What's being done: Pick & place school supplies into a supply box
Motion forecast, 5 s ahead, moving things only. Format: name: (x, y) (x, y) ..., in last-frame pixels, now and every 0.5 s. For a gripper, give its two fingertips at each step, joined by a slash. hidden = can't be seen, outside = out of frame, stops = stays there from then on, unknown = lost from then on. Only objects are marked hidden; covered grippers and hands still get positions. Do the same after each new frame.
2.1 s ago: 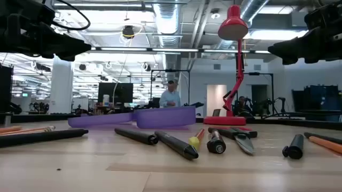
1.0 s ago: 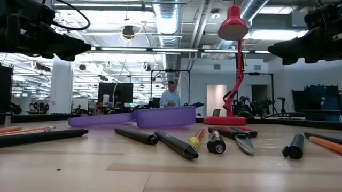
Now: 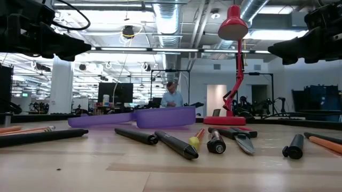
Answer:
robot's left gripper: (91, 48)/(84, 45) (91, 48)/(84, 45) (91, 48)/(85, 45) (91, 48)/(85, 45) (91, 49)/(85, 44) (91, 51)/(86, 42) (88, 24)/(81, 14) outside outside (94, 26)/(87, 14) outside
robot's right gripper: (272, 48)/(267, 51) (272, 48)/(267, 51) (272, 48)/(267, 51) (272, 48)/(267, 51) (272, 49)/(267, 50) (273, 27)/(268, 33) (277, 7)/(272, 14) outside outside (241, 8)/(238, 13) (234, 25)/(232, 29)

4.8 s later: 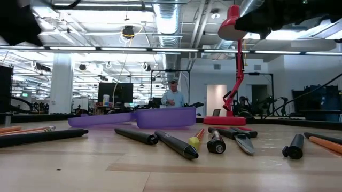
orange pencil: (4, 130) (4, 130) (4, 130) (4, 130) (4, 130) (6, 130) (12, 130) (15, 131) (19, 132) stops
light orange pencil: (22, 133) (22, 133) (22, 133) (22, 133) (22, 133) (22, 133) (23, 133) (26, 133) (36, 133) stops
robot's left gripper: (39, 46)/(29, 30) outside outside outside outside outside outside outside outside outside outside
robot's right gripper: (235, 23)/(233, 27) (234, 26)/(232, 30) (234, 25)/(232, 30) (234, 26)/(233, 30) (234, 26)/(233, 31) (234, 27)/(233, 31) (235, 30)/(234, 34) stops

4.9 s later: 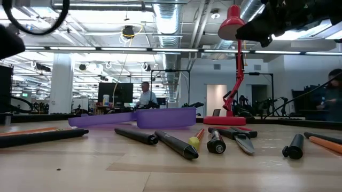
orange pencil: (19, 132) (19, 132) (19, 132) (19, 132) (20, 132) (21, 133) (20, 133) (13, 134) (6, 134) (2, 135) hidden
orange pencil: (29, 131) (29, 131) (29, 131) (29, 131) (31, 131) (33, 132) (35, 132) (43, 131) (51, 130) (56, 130) (56, 130)
light orange pencil: (36, 133) (36, 133) (36, 133) (36, 133) (36, 134) (36, 135) (38, 135) (45, 134) (52, 134) (57, 133) (57, 133)
robot's right gripper: (236, 33)/(234, 37) (233, 40)/(232, 44) (228, 45)/(227, 49) stops

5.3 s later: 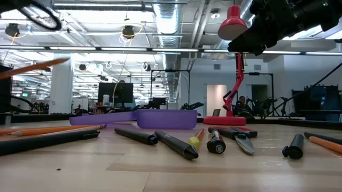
orange pencil: (22, 70) (100, 56) (133, 69) (166, 82) (170, 86) (171, 93) (170, 101) (163, 104) (162, 105) hidden hidden
robot's left gripper: (2, 76)/(2, 76) (97, 61)/(97, 61) (142, 85)/(142, 85) (166, 84)/(166, 84) (172, 89)/(172, 89) (169, 97)/(169, 97) (168, 104)/(168, 104) (164, 105)/(165, 105) (163, 106)/(164, 106) (163, 106)/(165, 105) (176, 89)/(178, 89)
robot's right gripper: (228, 46)/(227, 49) (228, 46)/(227, 49) (229, 48)/(228, 51) (231, 52)/(229, 54) stops

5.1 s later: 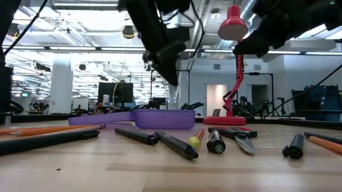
black pen: hidden hidden hidden hidden hidden hidden hidden hidden (341, 135) (332, 132) (314, 125)
robot's left gripper: (175, 84)/(177, 85) (143, 55)/(144, 57) (105, 34)/(106, 35) (96, 37)/(97, 38) (98, 35)/(99, 36) (98, 34)/(100, 35) (99, 33)/(101, 34) (99, 33)/(101, 34) (99, 33)/(101, 34) (99, 34)/(100, 35) (98, 36)/(99, 37)
robot's right gripper: (235, 48)/(233, 51) (264, 55)/(261, 60) (319, 64)/(315, 74) outside outside outside outside outside outside outside (307, 121)/(307, 121)

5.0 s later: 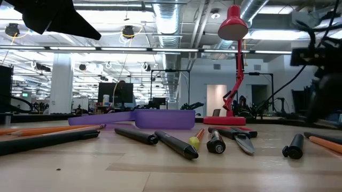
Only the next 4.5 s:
black pen: (314, 125) (259, 81) (213, 64) (181, 79) (171, 94) (172, 95) hidden hidden hidden hidden
robot's left gripper: (98, 36)/(99, 37) (95, 39)/(96, 41) (79, 54)/(80, 56) (76, 56)/(77, 57) (76, 55)/(77, 56) (76, 55)/(77, 56) (76, 55)/(77, 56) (48, 87)/(48, 88) (43, 92)/(43, 92) (15, 112)/(14, 112)
robot's right gripper: (307, 121)/(307, 121) (250, 76)/(250, 76) (214, 60)/(214, 60) (171, 81)/(171, 81) (168, 93)/(168, 93) (166, 95)/(170, 95) (162, 91)/(170, 90) (185, 56)/(189, 55) (236, 51)/(237, 49) (253, 63)/(254, 61)

